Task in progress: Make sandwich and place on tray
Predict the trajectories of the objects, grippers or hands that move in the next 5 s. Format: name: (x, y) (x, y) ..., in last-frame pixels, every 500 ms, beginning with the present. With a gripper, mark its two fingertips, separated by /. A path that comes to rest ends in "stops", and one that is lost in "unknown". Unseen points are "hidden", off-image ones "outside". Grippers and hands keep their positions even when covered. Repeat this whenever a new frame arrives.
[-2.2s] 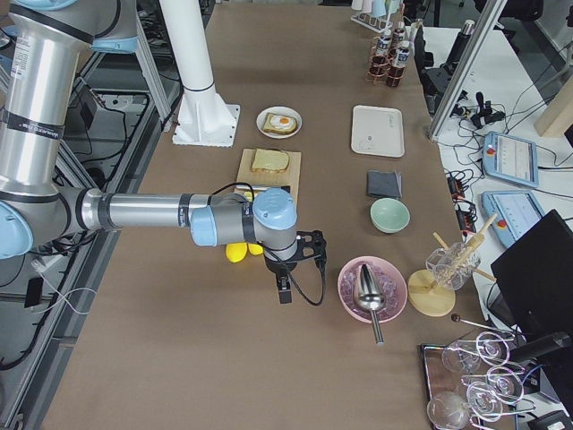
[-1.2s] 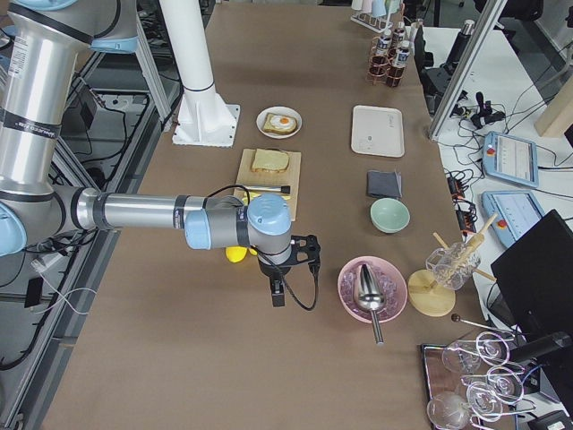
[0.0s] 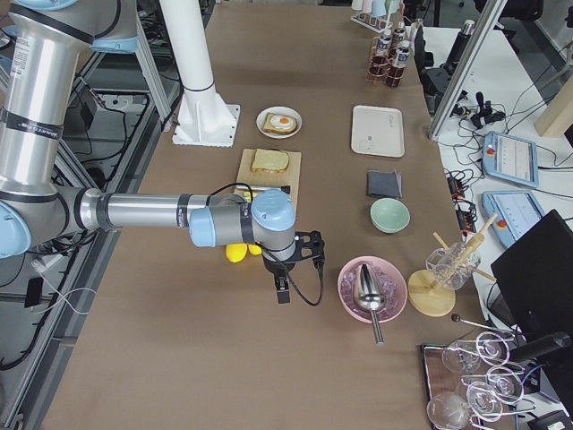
robot's right gripper: (281, 267)/(284, 297) (282, 266)/(285, 297) (282, 266)/(285, 296) (282, 264)/(285, 294) (289, 230)/(294, 257) (292, 185)/(295, 208) (286, 157)/(286, 178) (273, 151)/(272, 168) (268, 156)/(267, 169) (268, 159)/(266, 171) (267, 163)/(266, 171)

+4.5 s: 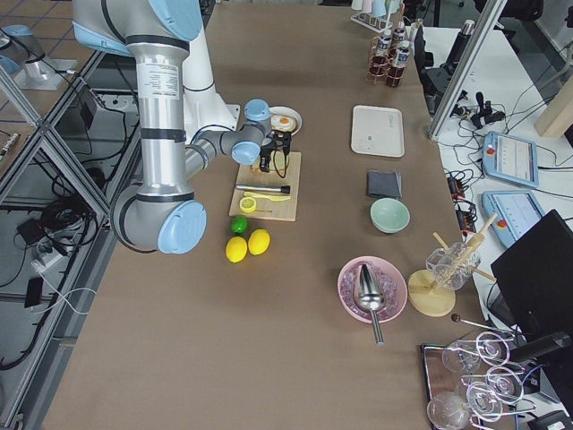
plain bread slice: (270, 160) (271, 157) (272, 154) (272, 151) (280, 129) (279, 123) (278, 116) stops
robot's right gripper: (268, 159)/(266, 170) (267, 163)/(266, 171) (267, 167)/(267, 169) (276, 150)/(276, 151) (279, 127)/(279, 128) (273, 113)/(273, 114) (277, 113)/(277, 114) (279, 118)/(279, 119) (276, 120)/(276, 121) (276, 118)/(275, 124) (282, 112)/(277, 129)

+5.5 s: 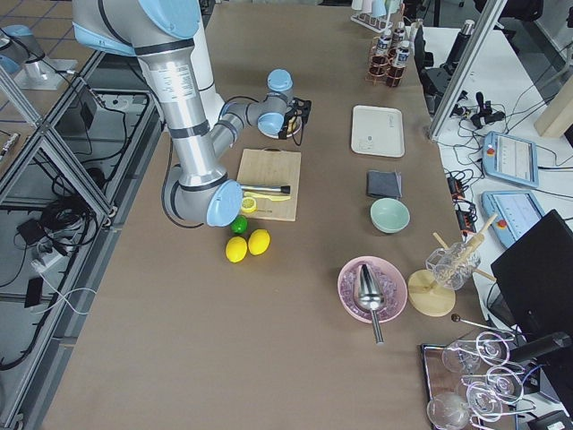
robot's left gripper: outside outside (299, 13)/(297, 18) (294, 46)/(293, 53) (289, 75)/(288, 84) (281, 89)/(279, 99) (280, 94)/(279, 104) (280, 97)/(279, 106) (280, 101)/(279, 109) (279, 105)/(279, 108) (279, 107)/(278, 108)
robot's right gripper: (292, 126)/(288, 144) (299, 151)/(297, 170) (301, 184)/(303, 206) (295, 211)/(298, 235) (292, 217)/(296, 242) (290, 221)/(293, 246) stops

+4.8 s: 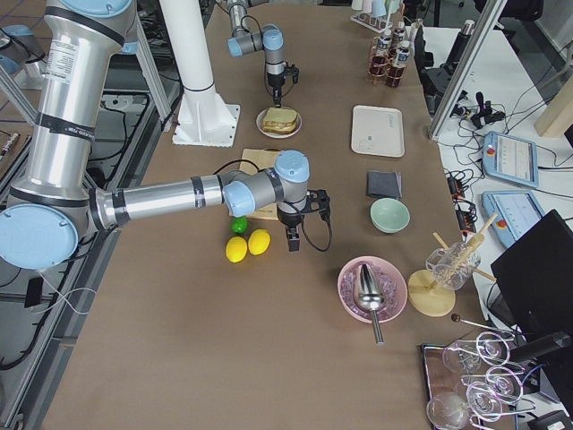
plain bread slice: (280, 117) (284, 116) (287, 115) (296, 113) (322, 114) (349, 115) (368, 118) (375, 120) stops
round white plate: (278, 123) (282, 121) (286, 120) (295, 118) (321, 119) (347, 120) (366, 123) (373, 125) stops
bread slice with fried egg: (279, 124) (283, 122) (286, 121) (295, 119) (321, 120) (348, 121) (367, 124) (374, 126) stops
robot's left gripper: (279, 106)/(278, 108) (278, 107)/(278, 107) (284, 103)/(284, 104) (296, 101)/(296, 101) (319, 103)/(319, 103) (345, 103)/(345, 103) (362, 106)/(363, 106) (370, 107)/(370, 108) (371, 108)/(371, 108) (370, 104)/(373, 109) (358, 75)/(361, 84)

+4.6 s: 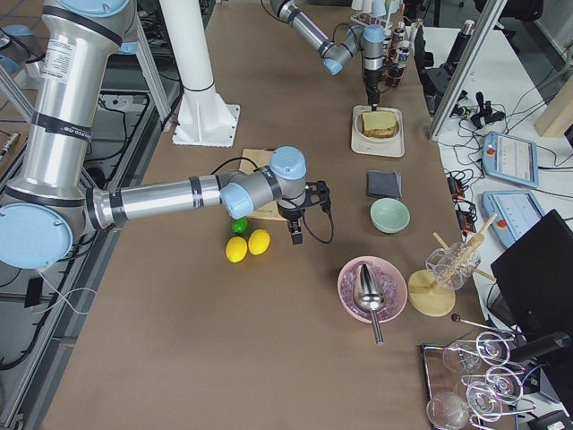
robot's left gripper: (369, 99)/(373, 106) (351, 61)/(352, 70) (327, 17)/(323, 26) outside outside outside outside stops
robot's right gripper: (291, 215)/(296, 240) (291, 217)/(296, 242) (291, 224)/(296, 248) (288, 231)/(292, 257) (284, 240)/(286, 267) (283, 246)/(283, 273) (281, 248)/(281, 276) stops

